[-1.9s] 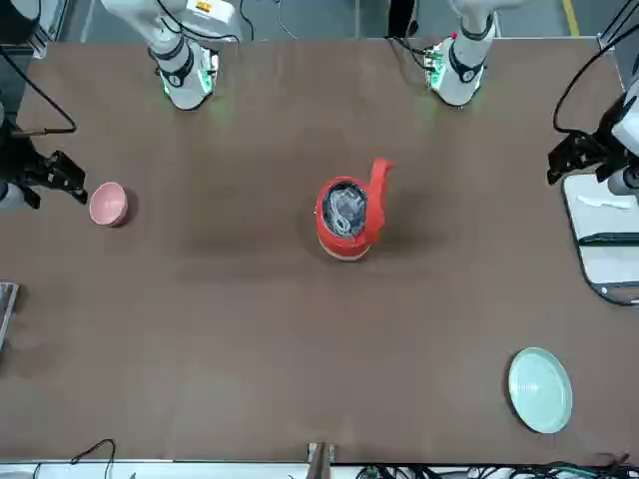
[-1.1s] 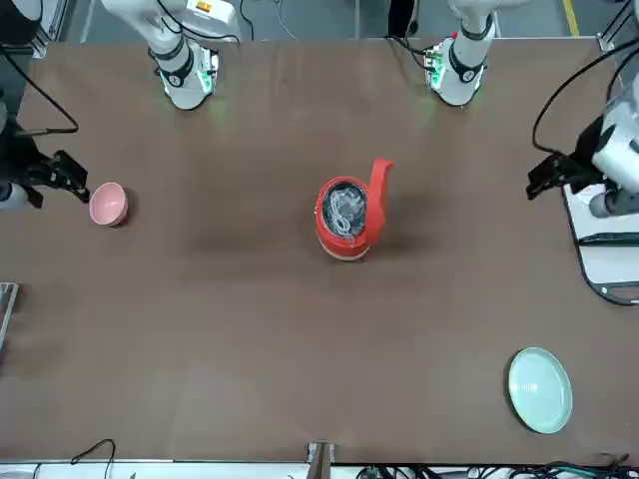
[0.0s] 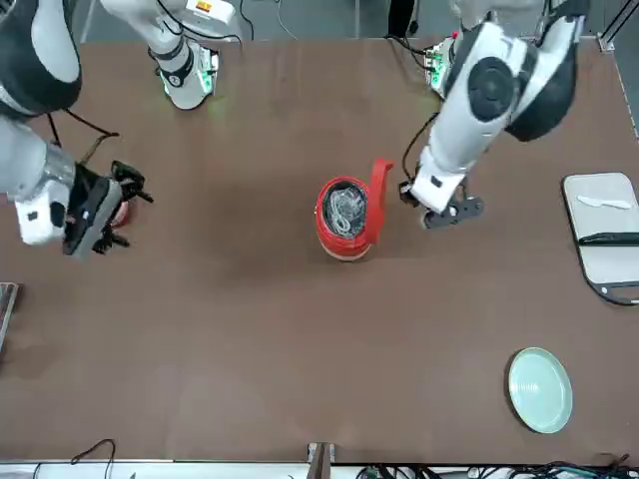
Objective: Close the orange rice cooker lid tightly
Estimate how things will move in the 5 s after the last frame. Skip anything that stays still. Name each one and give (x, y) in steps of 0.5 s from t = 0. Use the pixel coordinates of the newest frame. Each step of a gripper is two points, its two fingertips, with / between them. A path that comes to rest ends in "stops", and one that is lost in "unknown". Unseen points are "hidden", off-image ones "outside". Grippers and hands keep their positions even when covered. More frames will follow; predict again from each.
orange rice cooker lid: (378, 195) (365, 194) (348, 201) stops
left gripper: (129, 245)/(153, 202) (196, 276)/(205, 229) (239, 275)/(242, 231) (271, 249)/(272, 213) (287, 232)/(290, 201) (303, 222)/(305, 192) (307, 220)/(309, 190) (310, 218)/(312, 188) (310, 221)/(313, 191) (311, 223)/(314, 195) (311, 226)/(315, 199)
right gripper: (405, 204)/(402, 194) (367, 203)/(365, 194) (343, 205)/(341, 196) (332, 207)/(330, 199) (330, 207)/(329, 199) (329, 207)/(327, 199) (332, 208)/(329, 200) (371, 222)/(369, 211) (455, 233)/(450, 222) (481, 222)/(478, 211) (507, 211)/(505, 200)

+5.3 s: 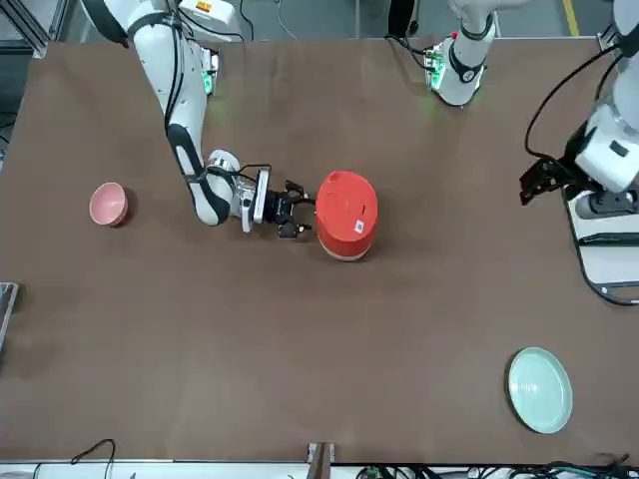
left gripper: (312, 228)/(316, 202) (313, 225)/(316, 204) (313, 224)/(316, 207) (313, 225)/(316, 208) (311, 227)/(316, 206) (305, 239)/(311, 201) (295, 254)/(301, 215) (271, 280)/(279, 241) (235, 312)/(249, 273) (208, 323)/(223, 288) (195, 301)/(205, 277)
right gripper: (523, 205)/(521, 194) (525, 205)/(523, 194) (529, 206)/(527, 195) (540, 208)/(538, 197) (540, 208)/(538, 197) (536, 207)/(534, 196) (532, 207)/(530, 196) stops

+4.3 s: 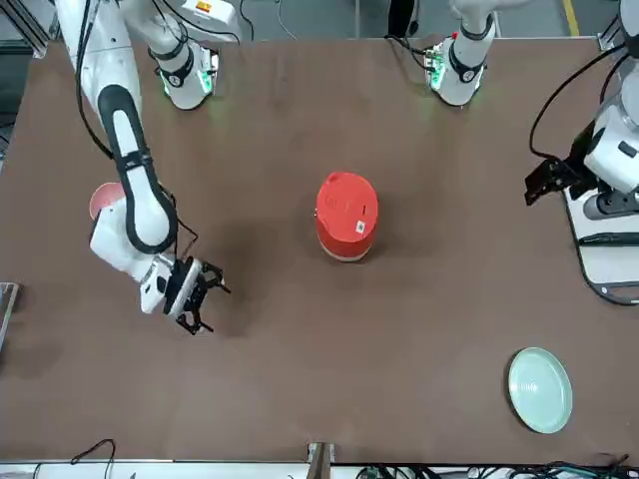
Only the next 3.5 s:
left gripper: (213, 331)/(231, 292) (200, 310)/(212, 282) (188, 288)/(194, 271) (171, 266)/(172, 258) (140, 243)/(140, 234) (108, 221)/(108, 211) (102, 206)/(102, 196) (98, 198)/(99, 188)

